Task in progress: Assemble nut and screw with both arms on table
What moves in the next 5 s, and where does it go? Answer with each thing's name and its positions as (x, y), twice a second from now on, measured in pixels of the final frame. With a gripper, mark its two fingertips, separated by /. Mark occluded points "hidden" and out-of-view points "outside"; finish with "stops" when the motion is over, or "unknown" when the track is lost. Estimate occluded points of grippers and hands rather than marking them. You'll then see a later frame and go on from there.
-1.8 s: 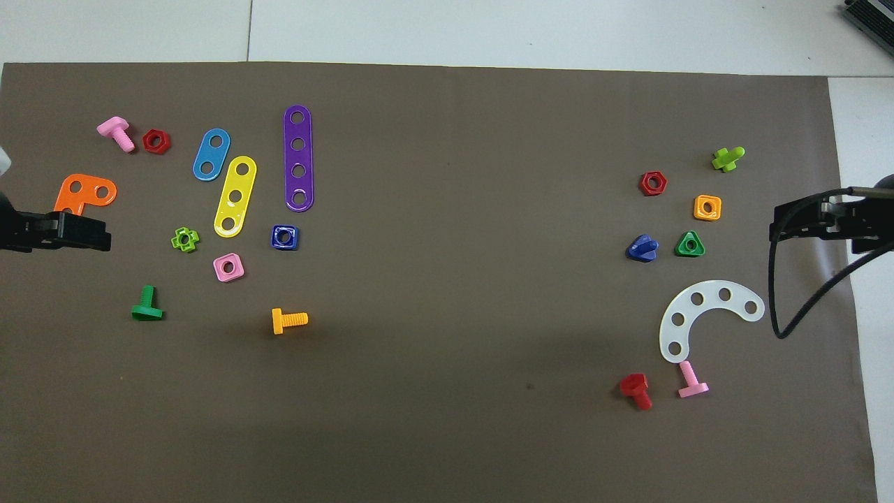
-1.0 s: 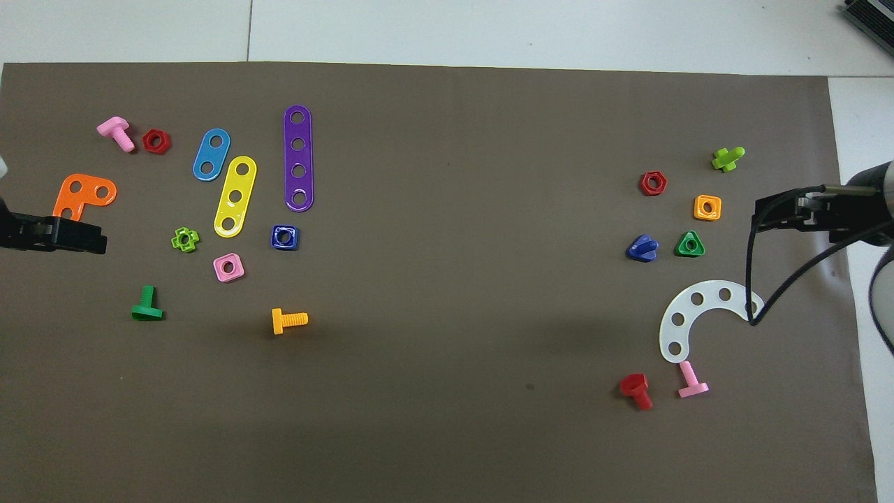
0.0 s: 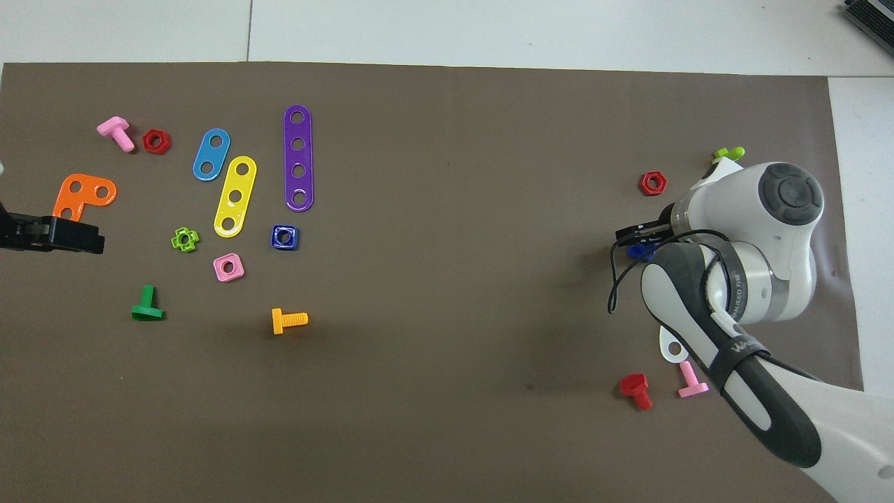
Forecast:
blue triangular-head screw: (643, 249) (643, 249) (643, 249) (640, 232) (575, 224) hidden hidden hidden (436, 254) stops
robot's left gripper: (93, 243)/(18, 240) (93, 243)/(18, 240) (93, 243)/(18, 240) (93, 243)/(19, 240) (95, 243)/(20, 240) (96, 243)/(21, 240) (126, 247)/(55, 242) (204, 224)/(146, 219) (265, 219)/(216, 215) (301, 220)/(260, 216) (298, 232)/(263, 229)
robot's right gripper: (671, 232)/(624, 239) (654, 239)/(633, 244) (649, 242)/(639, 244) (650, 235)/(640, 236) (598, 201)/(587, 201) (489, 228)/(477, 226) (444, 250)/(434, 248) (448, 253)/(426, 248) (512, 221)/(460, 204) (653, 202)/(593, 185) (767, 242)/(701, 229)

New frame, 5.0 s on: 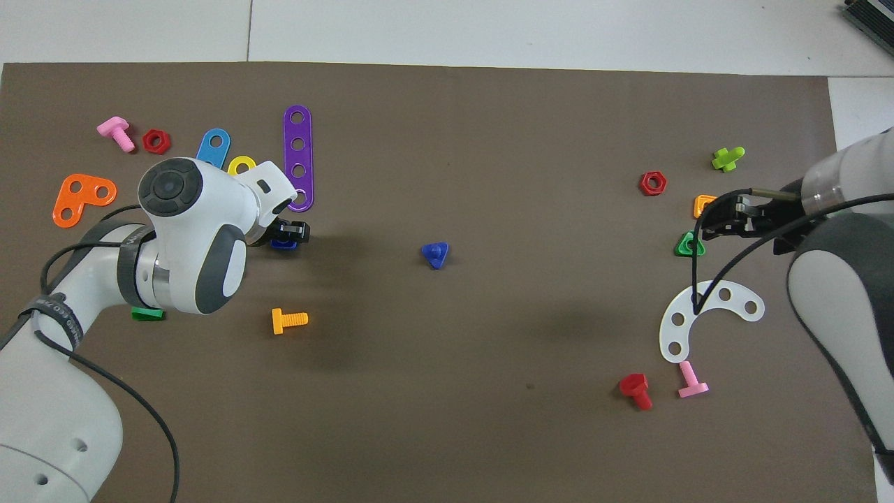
blue square nut: (285, 238) (285, 238) (285, 238) (307, 231) (367, 229) (433, 235) hidden hidden hidden hidden hidden
robot's left gripper: (298, 233)/(263, 230) (296, 238)/(266, 235) (293, 238)/(270, 236) (305, 230)/(281, 228) (379, 229)/(353, 231) (435, 237)/(410, 241) (448, 242)/(423, 246) (446, 247)/(421, 251) (449, 253)/(424, 256) stops
robot's right gripper: (774, 245)/(708, 232) (859, 262)/(790, 251) (882, 233)/(804, 226) (871, 230)/(792, 225) (864, 231)/(786, 224) stops

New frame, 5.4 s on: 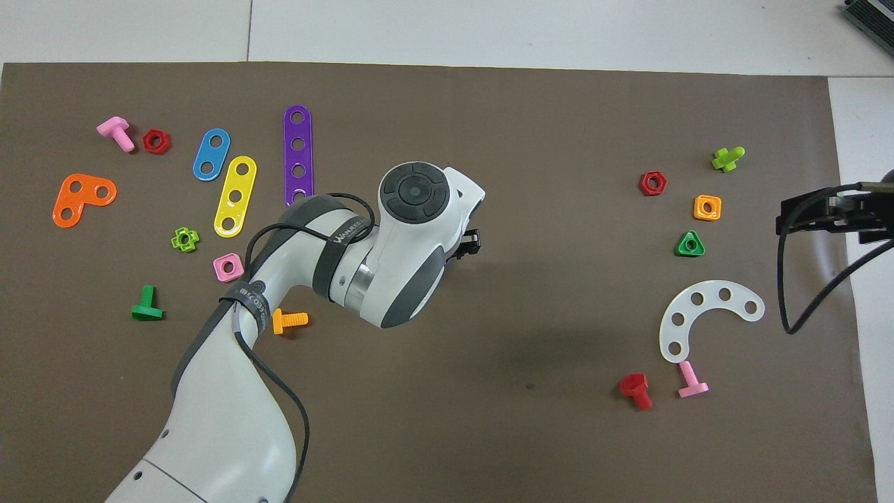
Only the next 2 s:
robot's left gripper: (456, 251)/(418, 256) (382, 198)/(343, 207) (230, 192)/(185, 197) (145, 224)/(90, 229) (125, 240)/(48, 245)

